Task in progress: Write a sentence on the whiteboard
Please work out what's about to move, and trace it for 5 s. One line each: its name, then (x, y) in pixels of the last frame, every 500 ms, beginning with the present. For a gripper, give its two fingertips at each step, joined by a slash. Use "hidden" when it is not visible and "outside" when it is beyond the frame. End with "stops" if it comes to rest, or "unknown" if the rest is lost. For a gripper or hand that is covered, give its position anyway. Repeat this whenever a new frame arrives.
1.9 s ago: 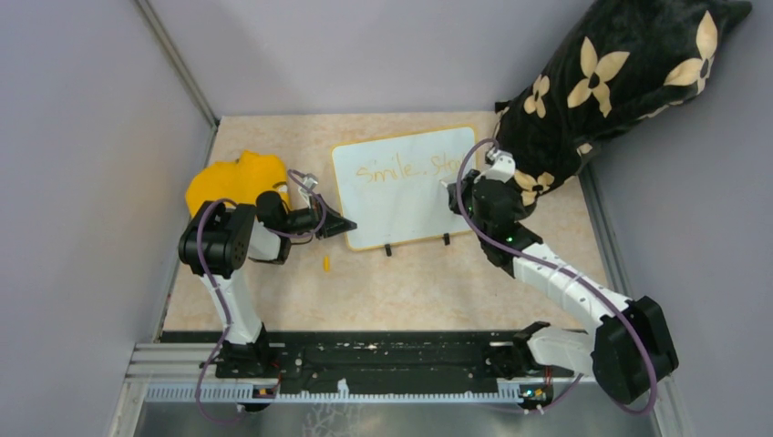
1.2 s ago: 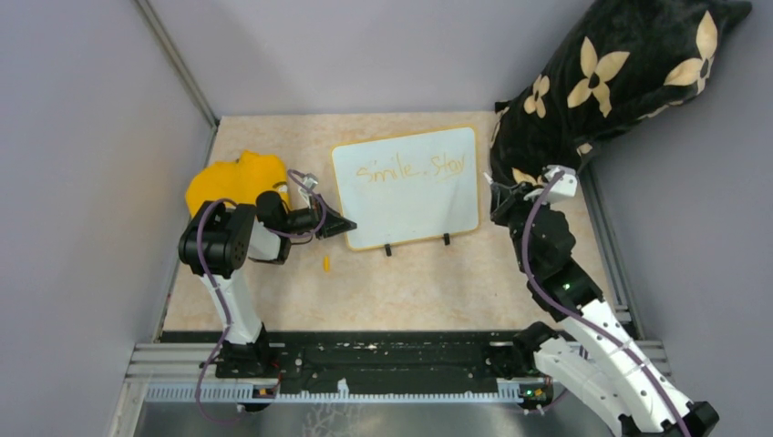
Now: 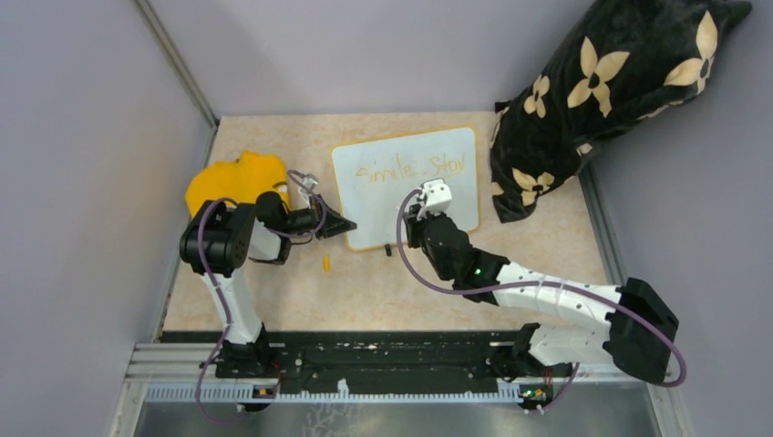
white marker: (411, 218) (394, 218) (378, 211) (376, 215) (380, 226) (385, 239) (388, 225) (385, 223) (383, 228) (386, 229) (389, 229)
robot's right gripper: (405, 212)/(408, 212) (389, 216)/(392, 215) (372, 209)/(375, 208) (373, 212)/(375, 211) (375, 219)/(378, 219) (381, 238)/(384, 237) (385, 219)/(388, 218) (380, 219)/(383, 219) (380, 225)/(383, 224) (373, 229)/(376, 228) (383, 228)/(386, 227)

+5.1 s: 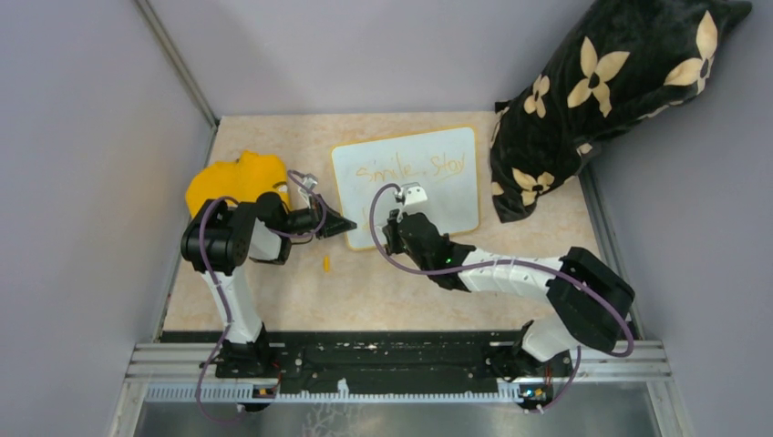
white marker: (390, 229) (393, 226) (394, 225) (396, 230) (397, 234) (399, 228) (400, 226) (400, 228) (401, 228) (402, 223) (407, 224)
robot's right gripper: (386, 227)/(388, 226) (390, 222)/(392, 221) (389, 222)/(392, 221) (389, 224)/(392, 223) (392, 232)/(395, 231) (395, 223)/(398, 223) (396, 224)/(399, 223) (397, 228)/(399, 228) (396, 228)/(399, 227) (396, 222)/(399, 221) (402, 220)/(405, 220)

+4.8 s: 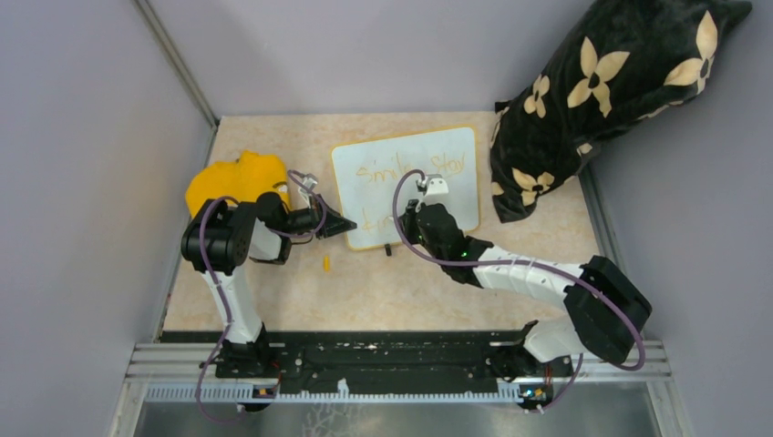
white marker: (405, 221) (410, 228) (413, 223) (416, 215) (415, 210) (413, 209) (412, 212) (414, 217) (417, 223) stops
robot's right gripper: (399, 218)/(402, 218) (406, 227)/(409, 227) (410, 221)/(413, 221) (419, 212)/(421, 211) (412, 203)/(415, 203) (410, 205)/(413, 204) (409, 207)/(412, 207) (409, 208)/(412, 208) (413, 217)/(416, 217) (416, 229)/(419, 229) (413, 222)/(416, 221)

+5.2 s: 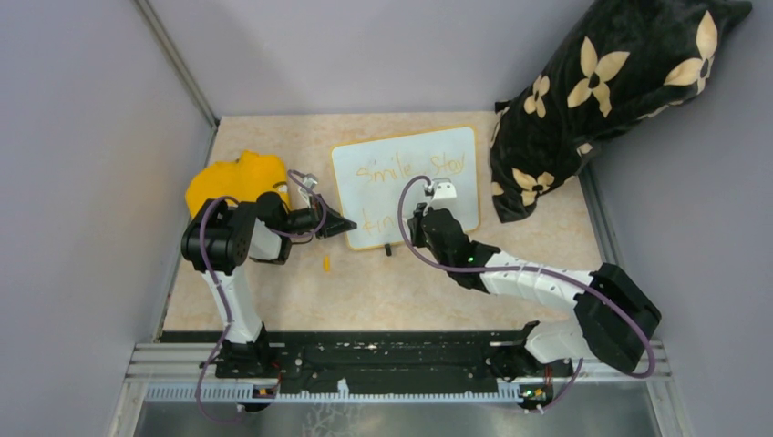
white marker: (414, 223) (411, 224) (414, 231) (417, 229) (416, 229) (398, 233) (383, 222) (386, 221) (389, 220) (389, 220) (406, 226)
robot's right gripper: (411, 220)/(414, 219) (407, 220)/(410, 220) (410, 229)/(413, 229) (417, 227)/(420, 226) (421, 224)/(424, 224) (391, 228)/(394, 227) (379, 220)/(382, 219) (382, 218)/(385, 218) (385, 217)/(388, 216) stops

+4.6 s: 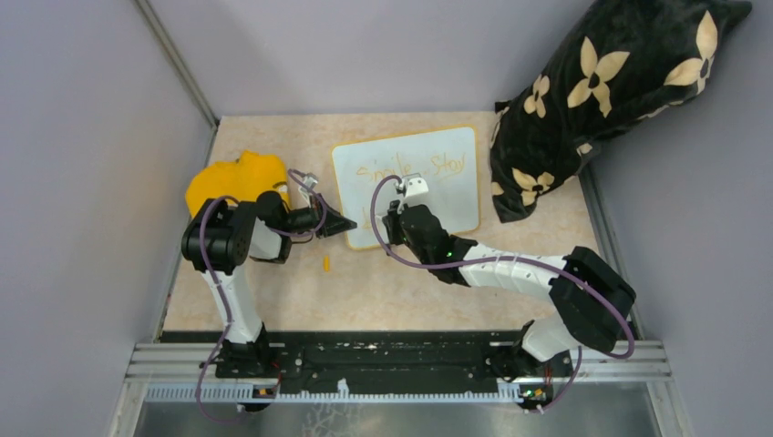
white marker: (389, 220) (410, 227) (430, 234) (441, 238) (436, 234) (431, 231) (428, 231) (428, 231) (430, 232) (431, 223) (439, 231)
robot's right gripper: (386, 217)/(388, 216) (389, 217)/(392, 216) (413, 216)/(416, 216) (440, 235)/(443, 235) (433, 232)/(435, 232) (425, 225)/(427, 225) (424, 228)/(427, 227) (424, 228)/(427, 228) (427, 230)/(429, 229) (431, 219)/(434, 219) (442, 232)/(445, 231)

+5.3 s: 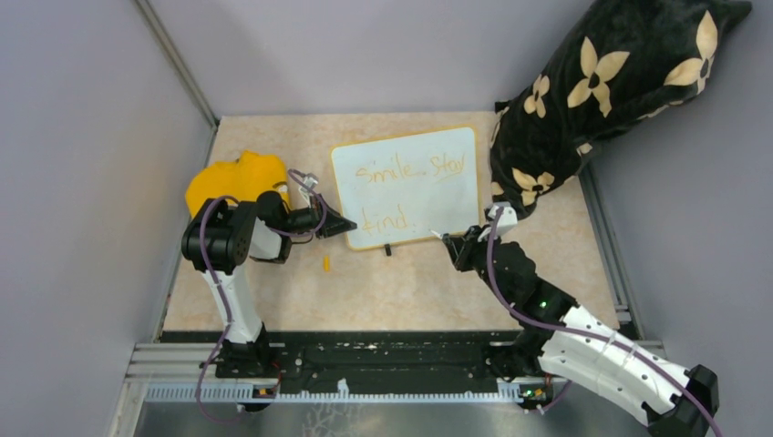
white marker: (444, 238) (448, 241) (450, 243) (451, 240) (450, 238) (449, 242) (456, 246) (460, 246) stops
robot's left gripper: (355, 223)/(356, 224) (355, 223)/(356, 225) (353, 222)/(357, 227) (347, 221)/(355, 230) (323, 211)/(342, 219) (274, 205)/(302, 199) (303, 253)/(333, 248) (317, 263)/(338, 261) stops
robot's right gripper: (446, 236)/(449, 236) (449, 238)/(452, 238) (451, 238)/(454, 238) (452, 238)/(455, 237) (452, 237)/(454, 237) (452, 241)/(455, 240) (459, 245)/(462, 244) (464, 245)/(467, 245) stops

